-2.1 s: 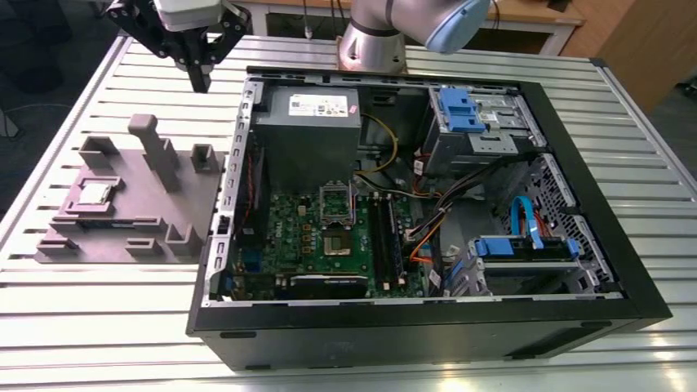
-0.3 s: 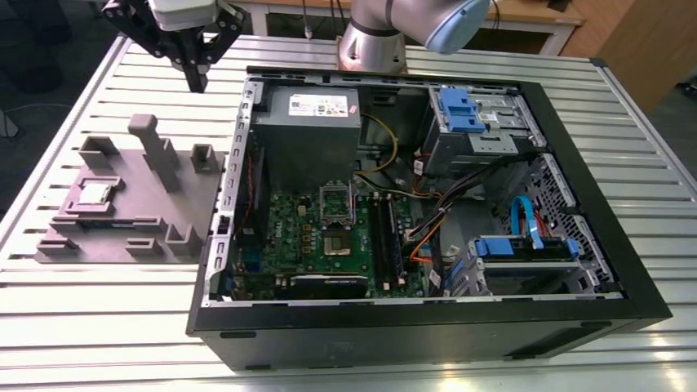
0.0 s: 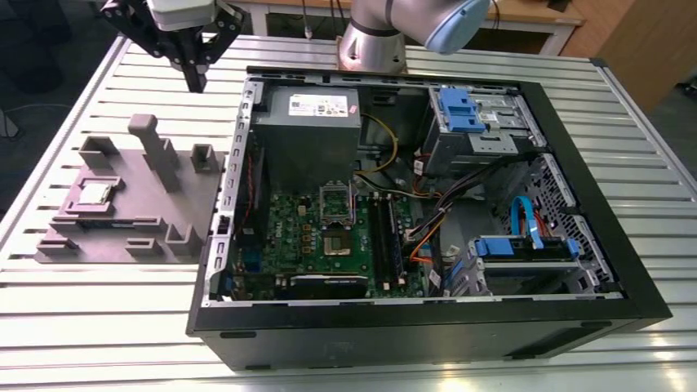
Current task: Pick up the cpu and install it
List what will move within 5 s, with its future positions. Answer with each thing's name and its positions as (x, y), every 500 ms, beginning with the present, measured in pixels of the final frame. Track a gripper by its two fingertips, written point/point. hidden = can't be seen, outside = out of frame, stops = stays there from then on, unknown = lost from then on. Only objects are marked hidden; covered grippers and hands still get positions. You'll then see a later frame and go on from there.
gripper: (200, 93)/(200, 93) (199, 93)/(198, 93) (197, 93)/(197, 93) (196, 93)/(196, 93) (194, 93)/(194, 93) (193, 93)/(193, 93) (192, 93)/(191, 93) (189, 93)/(189, 93) (188, 93)/(188, 93) stops

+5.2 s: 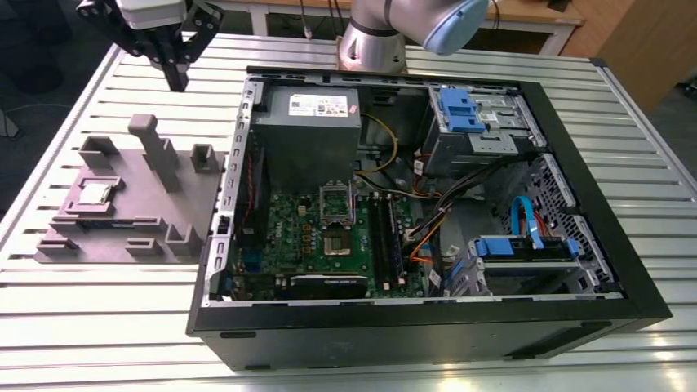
gripper: (182, 93)/(181, 93) (179, 93)/(178, 93) (176, 93)/(176, 93) (175, 93)/(174, 93) (174, 93)/(173, 93) (173, 93)/(172, 93) (172, 93)/(171, 93) (170, 93)/(169, 93) stops

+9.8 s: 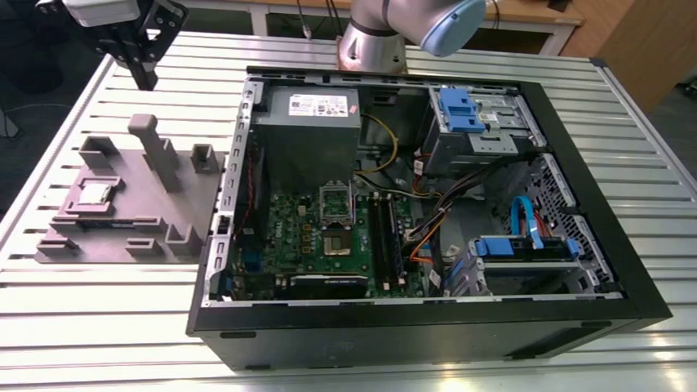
gripper: (151, 92)/(151, 92) (150, 92)/(149, 92) (148, 92)/(148, 92) (147, 92)/(147, 92) (145, 92)/(144, 92) (142, 92)/(141, 92) (140, 92)/(140, 92) (136, 92)/(136, 92) stops

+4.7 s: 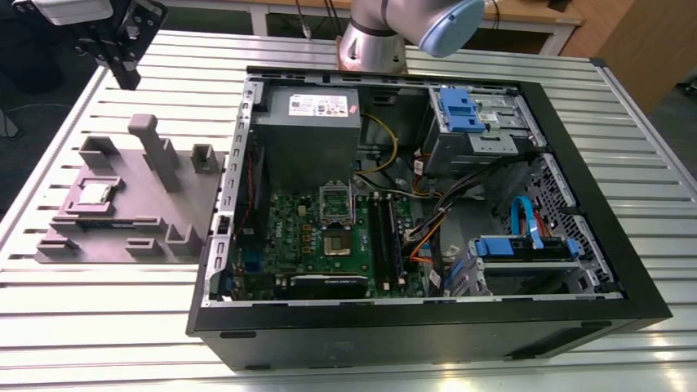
gripper: (133, 92)/(132, 92) (132, 92)/(131, 92) (130, 92)/(130, 92) (129, 92)/(129, 92) (128, 92)/(127, 92) (124, 92)/(124, 92) (120, 92)/(120, 92) (115, 92)/(115, 92) (111, 92)/(110, 92) (107, 92)/(107, 92) (105, 92)/(104, 92)

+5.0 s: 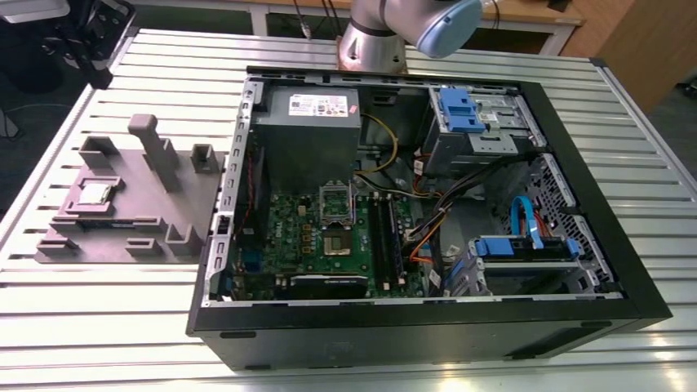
gripper: (105, 92)/(104, 92) (102, 92)/(101, 92) (98, 92)/(98, 92) (95, 92)/(95, 92) (93, 92)/(92, 92) (90, 92)/(90, 92) (87, 92)/(86, 92) (83, 92)/(82, 92) (77, 92)/(76, 92) (71, 93)/(71, 93) (63, 93)/(62, 93)

